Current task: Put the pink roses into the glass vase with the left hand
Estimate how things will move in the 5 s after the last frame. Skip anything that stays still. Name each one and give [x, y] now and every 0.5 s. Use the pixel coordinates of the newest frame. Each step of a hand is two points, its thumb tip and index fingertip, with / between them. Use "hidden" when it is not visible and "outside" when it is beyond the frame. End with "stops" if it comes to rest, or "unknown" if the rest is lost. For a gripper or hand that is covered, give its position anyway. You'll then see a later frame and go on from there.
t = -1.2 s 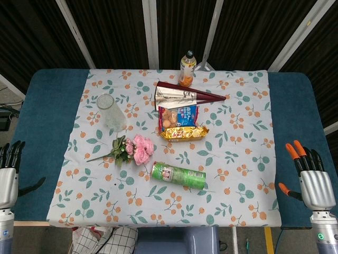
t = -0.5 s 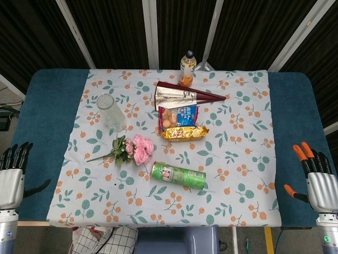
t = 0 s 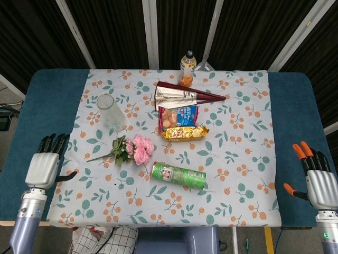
pink rose bouquet: [130, 150] [130, 150] [130, 149] [133, 149] [138, 148] [142, 126] [120, 85] [118, 77] [120, 79] [119, 87] [118, 101]
left robot hand: [77, 172]/[69, 134] [109, 168]/[106, 134] [128, 162]/[126, 131] [136, 157]/[134, 131] [143, 153]/[140, 131] [138, 139]/[135, 104] [113, 104]/[109, 70] [112, 96]/[107, 65] [115, 98]/[110, 69] [114, 105]/[108, 71] [106, 118]/[98, 80]
right robot hand: [284, 184]/[294, 144] [291, 182]/[303, 143] [294, 181]/[308, 142] [296, 180]/[312, 141] [297, 179]/[316, 141] [301, 179]/[322, 142] [305, 178]/[328, 142] [309, 177]/[333, 142] [312, 177]/[336, 142] stops

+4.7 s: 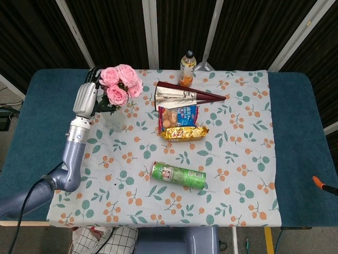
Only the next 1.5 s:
pink rose bouquet: [117, 90] [118, 104] stops
left robot hand: [112, 108]/[106, 71] [94, 124]/[84, 86] [53, 138]/[37, 108] [50, 161]/[33, 135]
right robot hand: [313, 177]/[337, 142] [313, 176]/[337, 142] [308, 177]/[332, 141] [299, 180]/[314, 141]

